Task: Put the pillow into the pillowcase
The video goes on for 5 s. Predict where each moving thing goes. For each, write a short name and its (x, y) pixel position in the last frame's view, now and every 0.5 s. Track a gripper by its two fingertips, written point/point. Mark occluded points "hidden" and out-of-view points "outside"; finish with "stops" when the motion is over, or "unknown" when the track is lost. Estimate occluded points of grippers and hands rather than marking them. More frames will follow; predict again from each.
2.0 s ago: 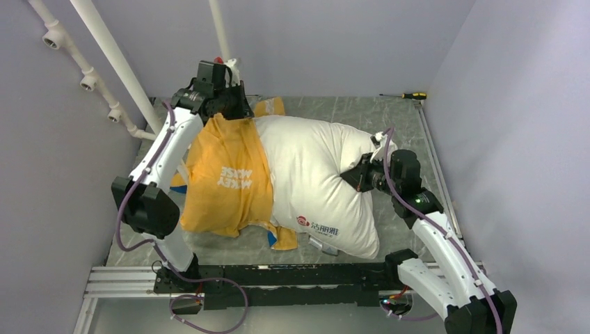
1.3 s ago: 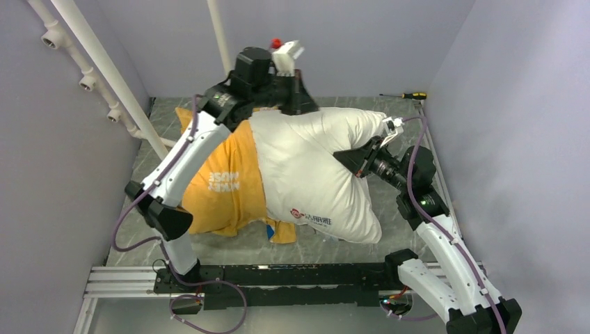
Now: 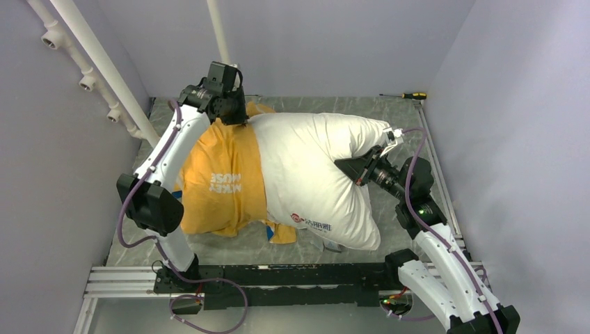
white pillow: (287, 177) (288, 177) (286, 176) (285, 176) (285, 176) (288, 177) (292, 179) (297, 182) (306, 184) (323, 179) (317, 180)
orange and blue pillowcase: (224, 175) (223, 175) (223, 175) (222, 175) (222, 177) (225, 177) (230, 177) (237, 174) (246, 165) (275, 129) (303, 104)
robot's left gripper: (247, 122)/(247, 122) (245, 110)/(245, 110) (266, 116)/(266, 116) (325, 107)/(336, 110) (223, 122)/(248, 117) (239, 122)/(239, 122) (262, 118)/(262, 118) (274, 120)/(274, 120) (312, 119)/(312, 119) (349, 119)/(349, 119) (354, 134)/(354, 134)
robot's right gripper: (335, 161)/(336, 161) (335, 163)/(335, 163) (331, 163)/(331, 163) (330, 158)/(330, 158) (333, 163)/(335, 162) (337, 160)/(357, 157) (331, 110)/(354, 97) (297, 131)/(302, 127) (296, 137)/(296, 137) (312, 129)/(312, 128) (318, 133)/(318, 133)

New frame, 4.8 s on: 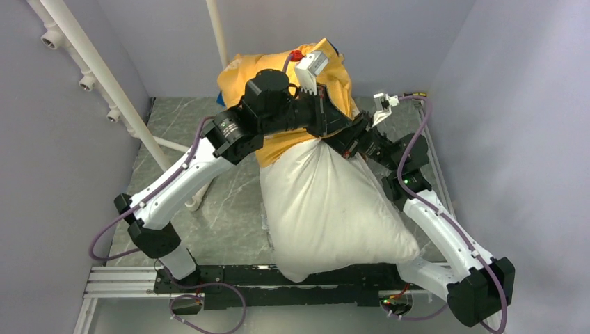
white pillow: (318, 175) (316, 192) (324, 189) (330, 189) (333, 189) (337, 191) (335, 189) (321, 186) (322, 186) (300, 171) (296, 169)
orange and blue pillowcase: (288, 97) (339, 120) (337, 115) (345, 117) (349, 118) (350, 119) (341, 116) (318, 106) (313, 107) (313, 104) (309, 102)
robot's left gripper: (355, 126)/(355, 126) (334, 156)/(334, 156) (326, 179)/(326, 179) (326, 168)/(326, 168) (324, 167)/(324, 167) (300, 161)/(324, 167) (304, 182)/(331, 186) (285, 179)/(313, 184) (320, 182)/(320, 182) (272, 170)/(272, 170) (261, 172)/(261, 172)
robot's right gripper: (314, 129)/(315, 129) (323, 139)/(323, 139) (337, 122)/(346, 127) (361, 141)/(384, 150) (389, 149)/(403, 165) (383, 143)/(383, 144) (370, 154)/(373, 156) (313, 137)/(318, 141) (311, 133)/(318, 139) (336, 126)/(357, 132) (347, 142)/(350, 143)

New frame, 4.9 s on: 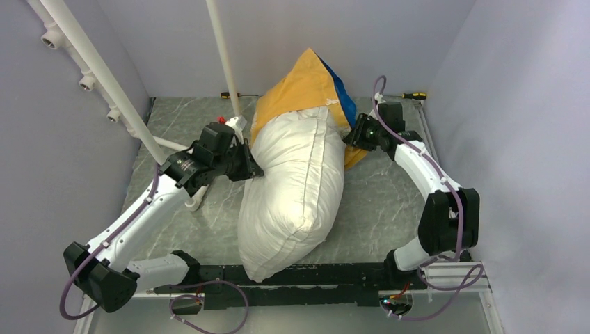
white pillow: (296, 169) (296, 169) (301, 143) (313, 154) (309, 157) (309, 148) (310, 142) stops
orange and blue pillowcase: (309, 102) (309, 102) (344, 95) (377, 150) (372, 156) (370, 149) (367, 143) (361, 131) stops
robot's left gripper: (261, 172)/(261, 172) (262, 170)/(262, 170) (276, 134)/(276, 134) (277, 114)/(286, 113) (254, 83)/(280, 92) (210, 122)/(241, 123) (249, 123)/(249, 123) (293, 102)/(293, 102) (258, 110)/(281, 110) (256, 117)/(279, 123) (288, 142)/(303, 146)
robot's right gripper: (345, 141)/(351, 143) (354, 130)/(355, 130) (337, 117)/(337, 117) (316, 138)/(316, 138) (313, 132)/(313, 132) (319, 101)/(320, 101) (313, 105)/(313, 105) (282, 84)/(282, 84) (271, 98)/(271, 98) (269, 103)/(269, 103) (275, 88)/(276, 88)

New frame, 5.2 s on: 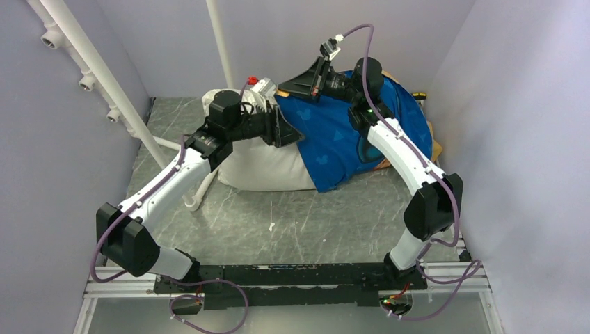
white pillow: (312, 138) (312, 137) (311, 136) (311, 135) (311, 132) (314, 129) (319, 135) (309, 136) (301, 138) stops
orange and blue pillowcase: (360, 129) (359, 128) (358, 127) (360, 126) (360, 124) (362, 125) (361, 131) (326, 106) (302, 90) (298, 93) (297, 95)
robot's left gripper: (297, 132)/(304, 136) (303, 125)/(303, 125) (304, 123)/(304, 123) (289, 116)/(302, 122) (207, 117)/(235, 112) (248, 134)/(249, 134) (283, 129)/(283, 129) (305, 126)/(305, 126) (302, 146)/(302, 146) (292, 143)/(292, 143) (290, 145)/(290, 145)
robot's right gripper: (278, 87)/(278, 87) (279, 97)/(287, 104) (301, 127)/(322, 115) (304, 127)/(305, 127) (310, 125)/(311, 125) (300, 115)/(300, 115) (277, 99)/(278, 100) (260, 79)/(261, 80) (250, 115)/(264, 118) (336, 123)/(357, 129) (355, 131)/(362, 150)

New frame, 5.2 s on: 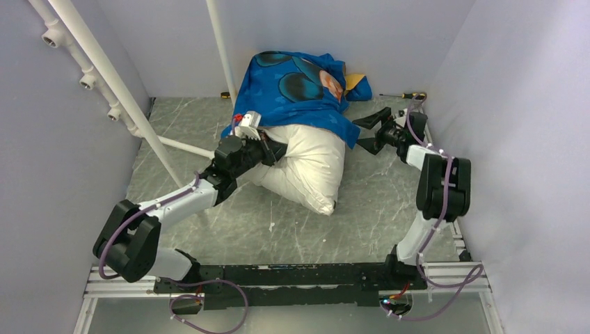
white pillow: (297, 137) (296, 136) (293, 127) (305, 136) (318, 147) (315, 159) (315, 158) (311, 145) (303, 129) (297, 116) (297, 115)
orange and blue pillowcase: (297, 95) (297, 92) (316, 95) (344, 113) (372, 132) (374, 145) (373, 145) (370, 136) (358, 130) (351, 126) (352, 127)
robot's left gripper: (289, 145)/(289, 145) (289, 146)/(289, 146) (279, 116)/(279, 116) (279, 108)/(279, 108) (274, 131)/(276, 131) (251, 142)/(278, 142) (267, 190)/(277, 183) (307, 151)/(308, 151) (280, 134)/(281, 134) (269, 114)/(269, 114) (273, 110)/(273, 110)
robot's right gripper: (354, 122)/(357, 141) (349, 120)/(349, 121) (319, 125)/(319, 125) (305, 111)/(305, 111) (303, 119)/(303, 120) (308, 145)/(308, 145) (309, 144)/(309, 144) (293, 124)/(293, 125) (274, 116)/(274, 116) (278, 135)/(278, 135) (283, 147)/(298, 145)

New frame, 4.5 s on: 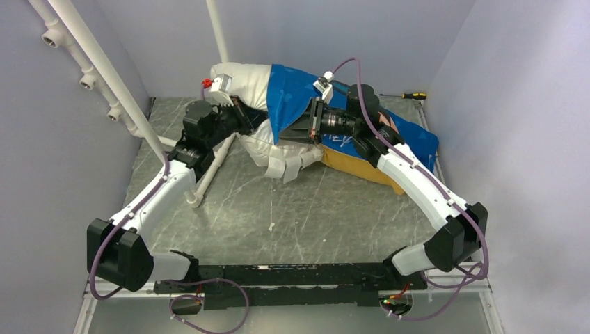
orange and blue pillowcase: (351, 126) (352, 128) (354, 130) (358, 134) (360, 135) (362, 136) (360, 134) (357, 131) stops
robot's left gripper: (269, 113)/(269, 113) (273, 111)/(273, 111) (273, 118)/(274, 118) (278, 128)/(278, 128) (285, 127)/(285, 127) (281, 122)/(281, 122) (282, 119)/(282, 119) (292, 116)/(292, 116) (287, 126)/(288, 126) (285, 117)/(285, 117) (286, 113)/(286, 113)
robot's right gripper: (278, 136)/(278, 136) (284, 146)/(300, 144) (301, 129)/(325, 125) (292, 123)/(298, 122) (301, 124)/(301, 124) (307, 107)/(307, 107) (284, 102)/(285, 102) (280, 105)/(282, 105) (289, 119)/(315, 111) (312, 157)/(339, 143) (297, 150)/(321, 135)

